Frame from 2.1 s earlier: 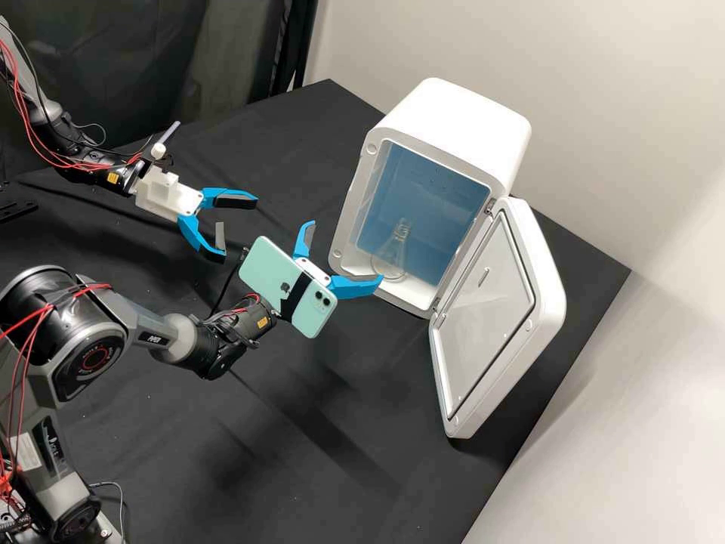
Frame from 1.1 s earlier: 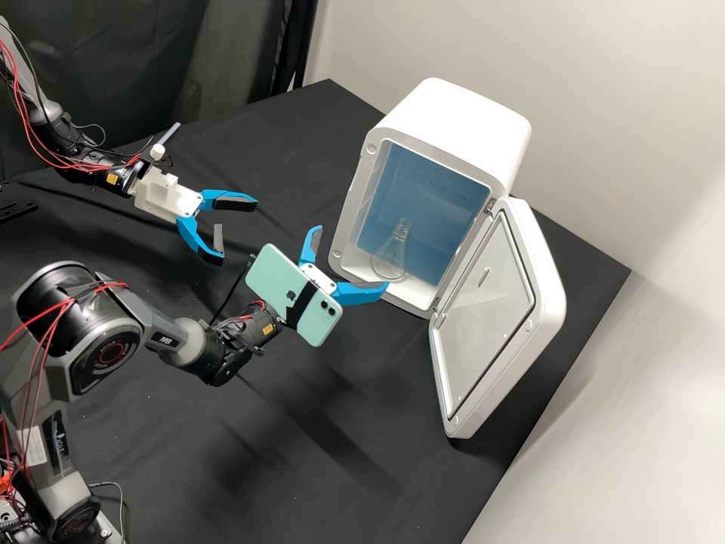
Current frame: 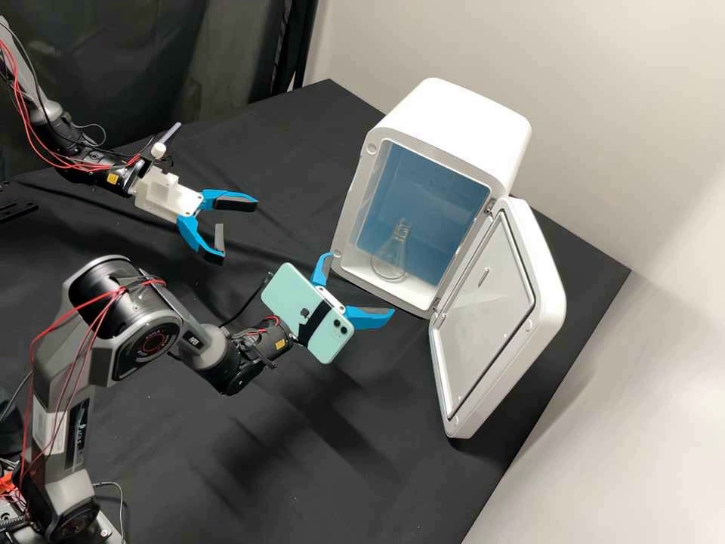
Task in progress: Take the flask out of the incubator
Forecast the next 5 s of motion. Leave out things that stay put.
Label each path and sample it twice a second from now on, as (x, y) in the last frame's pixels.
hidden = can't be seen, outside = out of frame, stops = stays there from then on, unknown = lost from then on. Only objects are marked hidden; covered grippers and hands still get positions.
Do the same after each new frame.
robot's right gripper: (353, 293) (358, 297) (358, 296) (356, 275) (354, 267) (363, 270) (363, 275) (373, 275) (382, 273) (382, 276) (392, 260)

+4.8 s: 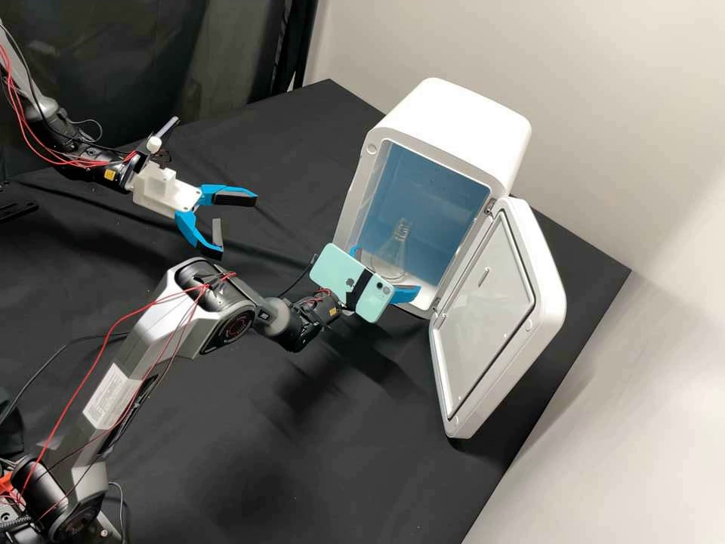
robot's right gripper: (383, 275) (394, 258) (394, 260) (390, 249) (391, 248) (391, 250) (392, 251) (397, 252) (404, 252) stops

